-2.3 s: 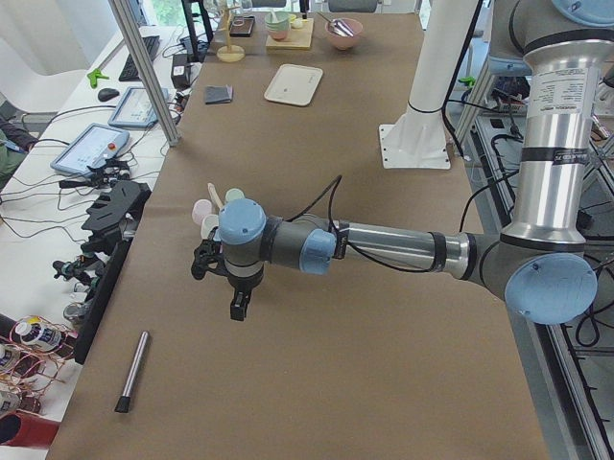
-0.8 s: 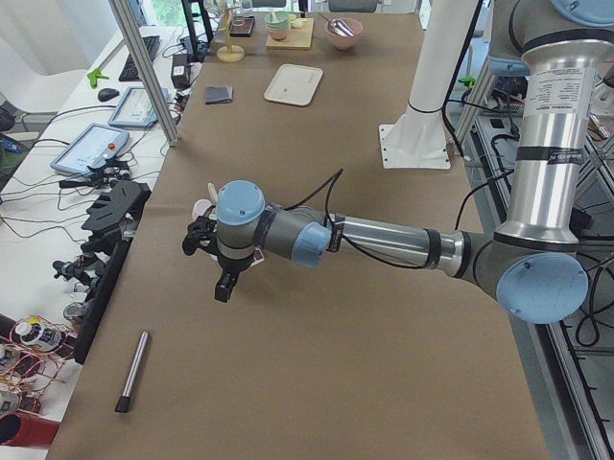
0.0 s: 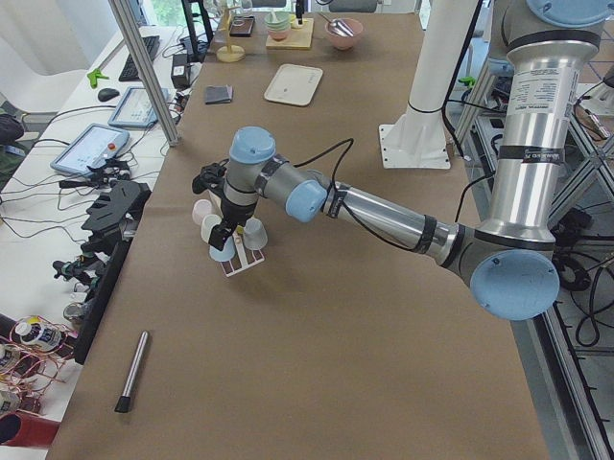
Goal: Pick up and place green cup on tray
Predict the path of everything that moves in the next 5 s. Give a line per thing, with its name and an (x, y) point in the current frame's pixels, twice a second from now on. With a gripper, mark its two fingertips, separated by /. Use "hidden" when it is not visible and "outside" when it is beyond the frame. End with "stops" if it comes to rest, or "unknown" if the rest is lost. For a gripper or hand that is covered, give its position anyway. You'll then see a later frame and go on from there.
cream rectangular tray: (294, 84) (294, 84) (294, 84) (294, 85) (295, 85) (296, 86) (301, 97) (306, 109) (311, 121) (310, 130) (308, 138)
robot's left gripper: (219, 247)/(240, 226) (214, 195)/(241, 189) (208, 162)/(235, 173) (207, 150)/(228, 174) (219, 153)/(233, 178) (231, 167)/(242, 191) (232, 181)/(241, 204) (232, 184)/(241, 207) (230, 189)/(239, 211) (229, 194)/(239, 216) (229, 195)/(238, 217)
robot's right gripper: (301, 24)/(302, 14) (293, 45)/(297, 36) (291, 63)/(295, 54) (293, 69)/(298, 62) (296, 70)/(298, 66) (299, 68)/(299, 67) (299, 66)/(299, 66) (296, 74)/(296, 73) (302, 98)/(302, 98) (303, 112)/(303, 111) (302, 116)/(302, 116)

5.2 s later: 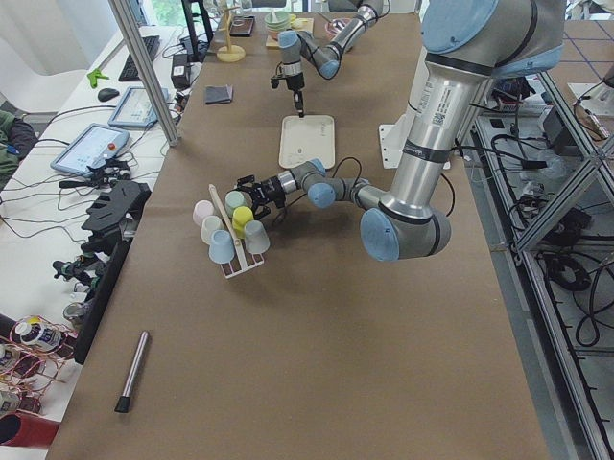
pale green cup: (236, 202) (235, 201) (234, 200) (233, 199) (233, 194) (233, 187) (235, 174) (237, 161) (244, 147) (255, 136) (268, 126)
robot's left gripper: (229, 195)/(238, 217) (228, 196)/(237, 217) (227, 200)/(234, 215) (226, 198)/(233, 213) (225, 193)/(231, 208) (226, 190)/(230, 204) (228, 181)/(232, 195) (231, 159)/(234, 175) (238, 143)/(239, 161) (253, 126)/(254, 145) (268, 111)/(271, 129)
robot's right gripper: (302, 117)/(302, 116) (303, 119)/(303, 119) (304, 120)/(304, 119) (298, 110)/(299, 107) (287, 67)/(289, 61) (295, 19)/(295, 12) outside stops

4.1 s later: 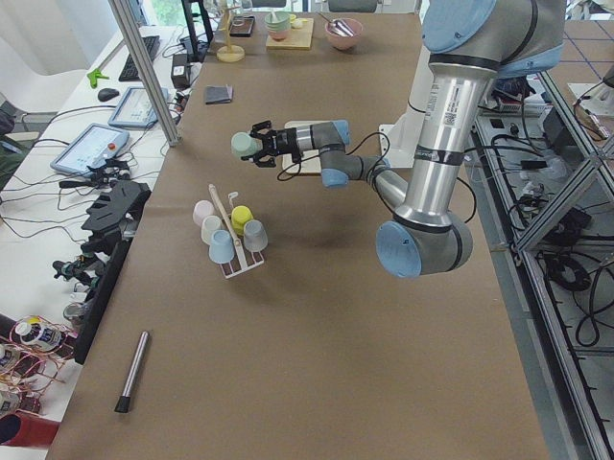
pale green cup: (246, 145) (258, 134) (270, 124) (283, 119) (295, 116) (301, 116) (301, 121) hidden hidden hidden hidden
robot's left gripper: (240, 140)/(241, 158) (256, 122)/(257, 141) (270, 109)/(274, 126) (281, 107)/(292, 119) (294, 105)/(308, 107) (294, 112)/(308, 111) (298, 117)/(313, 114) (304, 123)/(318, 118) (305, 126)/(319, 121) (304, 127)/(318, 122) (302, 130)/(316, 126)

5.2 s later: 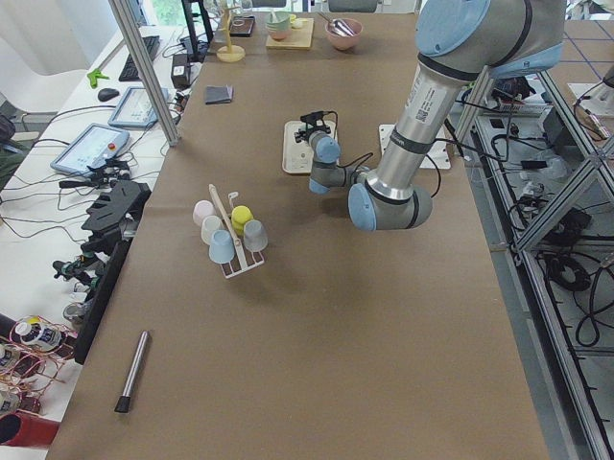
robot's left gripper: (301, 131)/(315, 127) (294, 135)/(308, 133) (289, 143)/(310, 141) (291, 134)/(312, 132) (283, 120)/(304, 117) (253, 124)/(273, 122) (230, 138)/(250, 135) (206, 158)/(226, 147) (202, 211)/(216, 188) (222, 281)/(236, 252) (264, 341)/(277, 309)

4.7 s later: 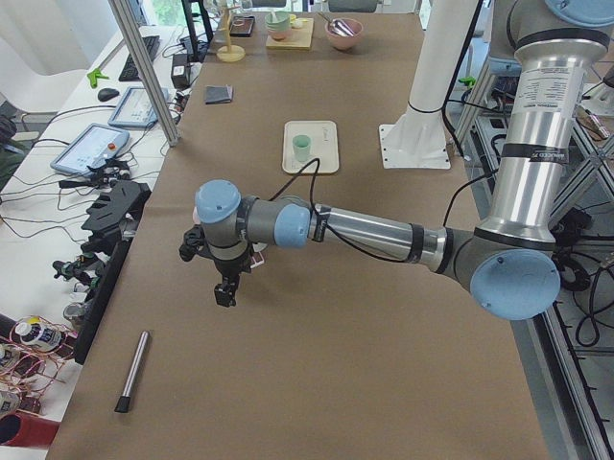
robot's left gripper: (234, 305)/(248, 275) (271, 346)/(283, 312) (273, 344)/(281, 309) (269, 342)/(277, 306) (267, 341)/(276, 305) (265, 339)/(274, 304) stops

